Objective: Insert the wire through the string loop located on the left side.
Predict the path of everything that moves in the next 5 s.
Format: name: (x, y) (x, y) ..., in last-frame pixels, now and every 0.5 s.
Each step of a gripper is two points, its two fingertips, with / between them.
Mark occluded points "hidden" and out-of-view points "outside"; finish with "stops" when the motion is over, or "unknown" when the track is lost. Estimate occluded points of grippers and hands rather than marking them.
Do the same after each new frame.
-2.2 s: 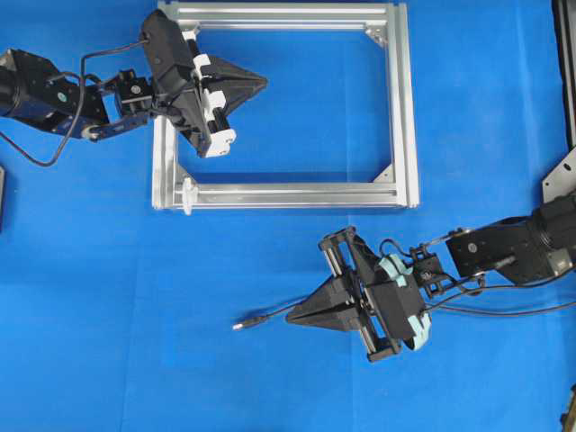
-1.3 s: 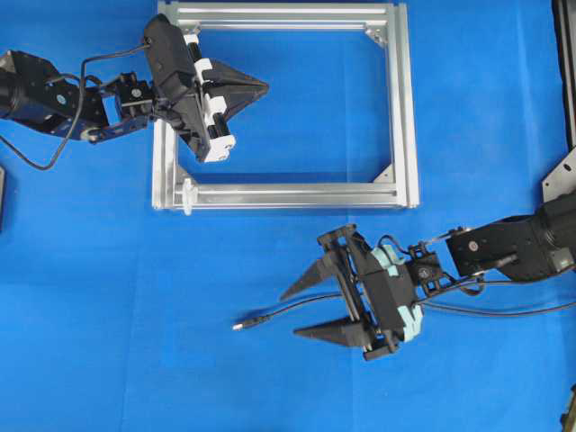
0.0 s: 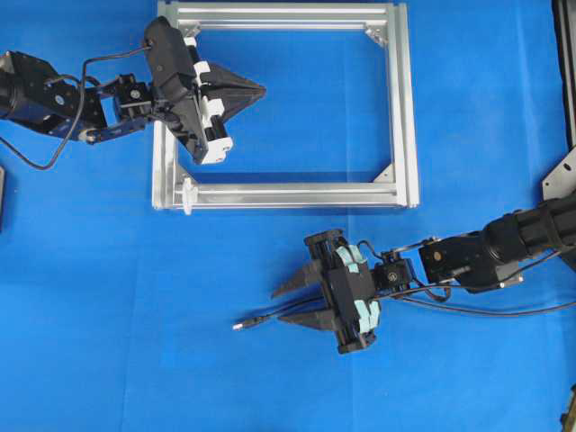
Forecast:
black wire with plug: (405, 301) (403, 301) (402, 299) (401, 296) (401, 295) (401, 295) (401, 294) (400, 286) (399, 267) (398, 247) (396, 232)
robot's right gripper: (281, 323)/(276, 299) (279, 312)/(278, 310) (278, 311)/(278, 310) (282, 309)/(282, 308) (283, 309)/(282, 308) (283, 309)/(282, 308) (283, 309)/(282, 308) (280, 294)/(279, 293) (275, 226)/(275, 224) (277, 187)/(277, 186) (260, 191)/(260, 189)

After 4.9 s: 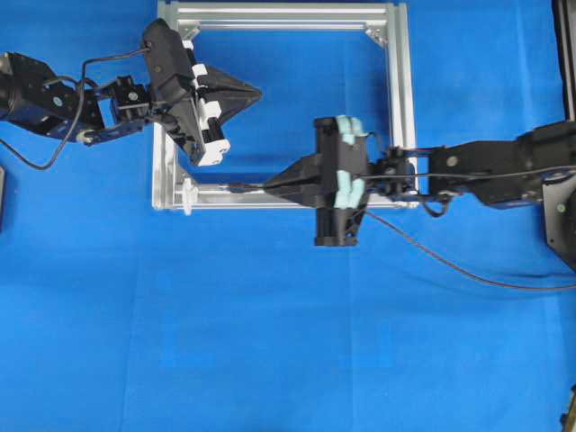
black wire with plug: (398, 231) (388, 234) (383, 236) (383, 236) (383, 236) (382, 236) (379, 236) (365, 236) (358, 238) stops
robot's left gripper: (260, 93)/(261, 96) (260, 93)/(261, 97) (260, 93)/(261, 97) (260, 93)/(261, 97) (260, 93)/(261, 97) (260, 93)/(261, 97) (260, 93)/(261, 96) (260, 93)/(261, 96) (260, 92)/(261, 96) (245, 90)/(246, 93) (176, 85)/(177, 88)
robot's right gripper: (267, 190)/(267, 189) (241, 190)/(241, 189) (241, 191)/(241, 190) (241, 191)/(241, 190) (240, 191)/(240, 190) (241, 191)/(241, 190) (233, 191)/(233, 190) (203, 191)/(203, 190) (188, 191)/(188, 190) stops

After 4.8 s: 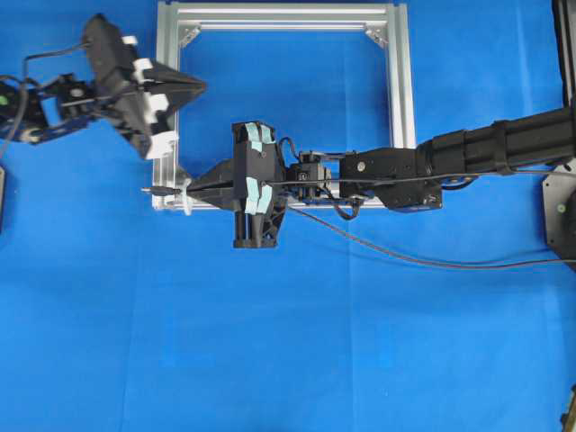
robot's left gripper: (200, 84)/(202, 88) (158, 86)/(159, 90) (174, 156)/(174, 160) (174, 195)/(173, 199) (173, 181)/(171, 215) (171, 169)/(168, 229) (178, 167)/(179, 223) (178, 167)/(178, 222) (178, 168)/(178, 220) (177, 190)/(178, 197) (177, 190)/(177, 198)

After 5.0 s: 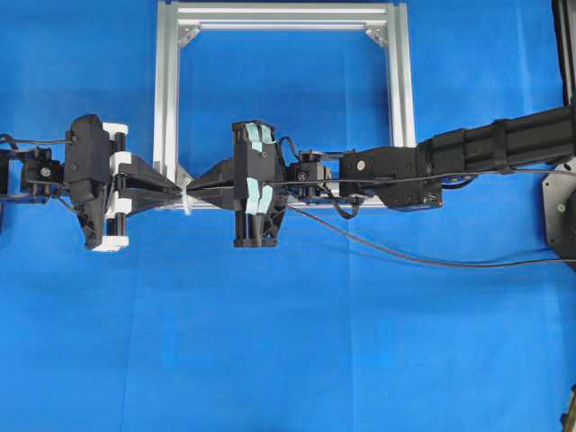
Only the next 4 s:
black wire with plug: (357, 239) (355, 237) (341, 241) (321, 249) (304, 247) (299, 243) stops
robot's left gripper: (177, 190)/(177, 198) (177, 190)/(177, 198) (140, 188)/(140, 195) (103, 182)/(103, 190) (56, 175)/(55, 184) (52, 175)/(50, 184) (52, 174)/(51, 183) (56, 148)/(48, 209) (56, 147)/(47, 209)
robot's right gripper: (190, 193)/(190, 191) (190, 222)/(195, 165) (191, 222)/(196, 165) (190, 222)/(196, 164) (190, 222)/(195, 164) (190, 222)/(196, 164) (191, 222)/(196, 165) (190, 222)/(195, 164) (187, 216)/(193, 155)

